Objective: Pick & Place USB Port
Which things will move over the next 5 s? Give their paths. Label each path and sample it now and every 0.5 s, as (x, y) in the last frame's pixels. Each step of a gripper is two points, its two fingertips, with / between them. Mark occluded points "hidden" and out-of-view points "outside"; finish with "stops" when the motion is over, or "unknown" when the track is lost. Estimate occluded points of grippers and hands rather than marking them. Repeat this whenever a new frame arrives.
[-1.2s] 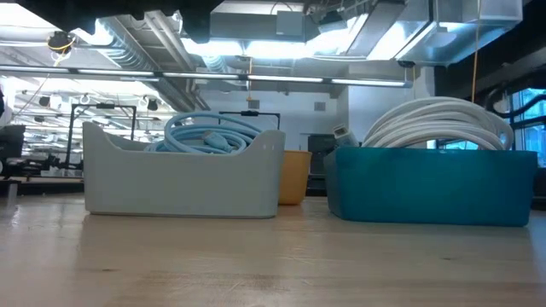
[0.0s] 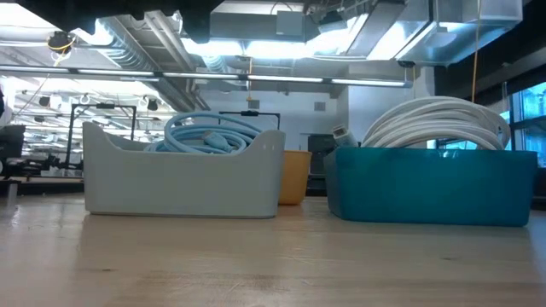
dark teal USB hub: hidden (420, 89) (377, 101) hidden hidden hidden hidden hidden hidden hidden hidden
robot's right gripper: outside (463, 104)/(463, 104) (381, 102)/(381, 101) (385, 137)/(385, 137) (384, 180)/(383, 180) (383, 189)/(378, 186) (380, 178)/(374, 173) (389, 149)/(385, 148) (353, 38)/(354, 52) (356, 61)/(357, 63) (378, 56)/(378, 56)

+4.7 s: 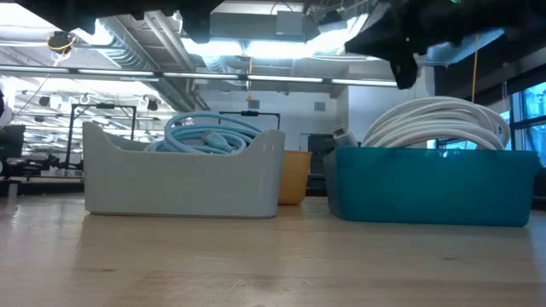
robot's left gripper: outside outside outside outside outside (176, 16)/(164, 1) (146, 37)/(134, 28) (139, 70)/(127, 62) stops
robot's right gripper: (344, 49)/(344, 49) (400, 50)/(400, 50) (428, 73)/(428, 73) (423, 79)/(422, 80) (418, 84)/(418, 85) stops

